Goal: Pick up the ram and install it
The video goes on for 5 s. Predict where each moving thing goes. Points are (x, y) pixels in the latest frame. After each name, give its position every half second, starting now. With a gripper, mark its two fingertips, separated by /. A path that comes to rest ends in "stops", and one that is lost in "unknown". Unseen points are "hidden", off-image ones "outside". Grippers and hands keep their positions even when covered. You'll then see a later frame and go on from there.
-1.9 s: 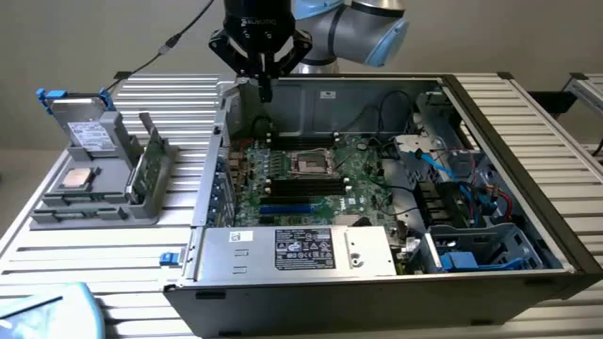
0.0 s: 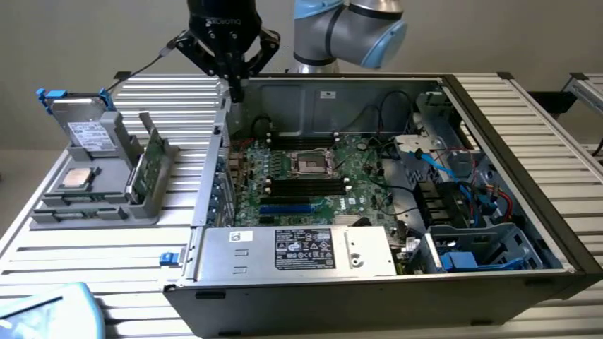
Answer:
gripper: (239, 98)/(238, 98) (223, 98)/(223, 98) (206, 100)/(206, 100) (189, 101)/(188, 101) (171, 103)/(171, 103) (155, 105)/(154, 105) (138, 108)/(138, 108) (122, 111)/(122, 111) (106, 114)/(106, 114) (91, 116)/(91, 116) (79, 119)/(79, 119)

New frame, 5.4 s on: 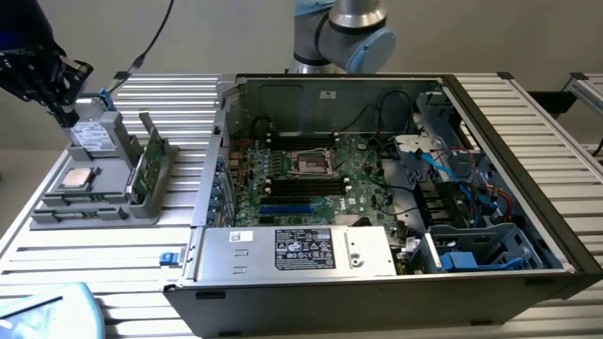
gripper: (70, 121)/(70, 121) (60, 124)/(60, 124) (58, 124)/(58, 124) (58, 124)/(58, 124) (58, 124)/(58, 124) (58, 125)/(57, 125) (57, 125)/(56, 125) stops

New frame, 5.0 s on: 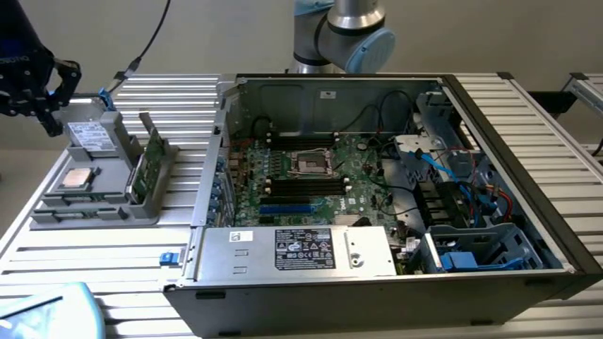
gripper: (56, 130)/(56, 130) (56, 131)/(56, 131) (57, 133)/(56, 133) (57, 134)/(56, 134) (57, 136)/(57, 136) (58, 137)/(57, 137) (58, 139)/(58, 139) (59, 140)/(58, 140) stops

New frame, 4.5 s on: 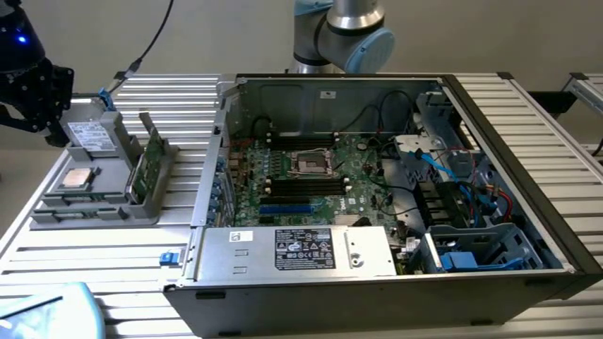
gripper: (60, 142)/(59, 142) (60, 143)/(60, 143) (61, 144)/(60, 144) (60, 145)/(59, 145) (60, 145)/(59, 145) (62, 142)/(57, 148) (64, 141)/(56, 151) (65, 147)/(58, 156) (66, 153)/(59, 163) (63, 159)/(56, 169) (58, 164)/(51, 174)

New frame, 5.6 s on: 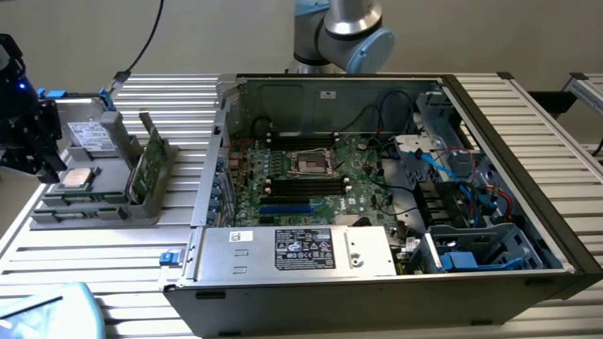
gripper: (57, 169)/(51, 179) (60, 173)/(54, 184) (62, 179)/(56, 189) (64, 183)/(58, 194) (67, 187)/(61, 198) (70, 190)/(64, 201) (73, 194)/(68, 204) (78, 197)/(72, 207) (81, 200)/(76, 210) (84, 203)/(79, 214) (86, 206)/(81, 217)

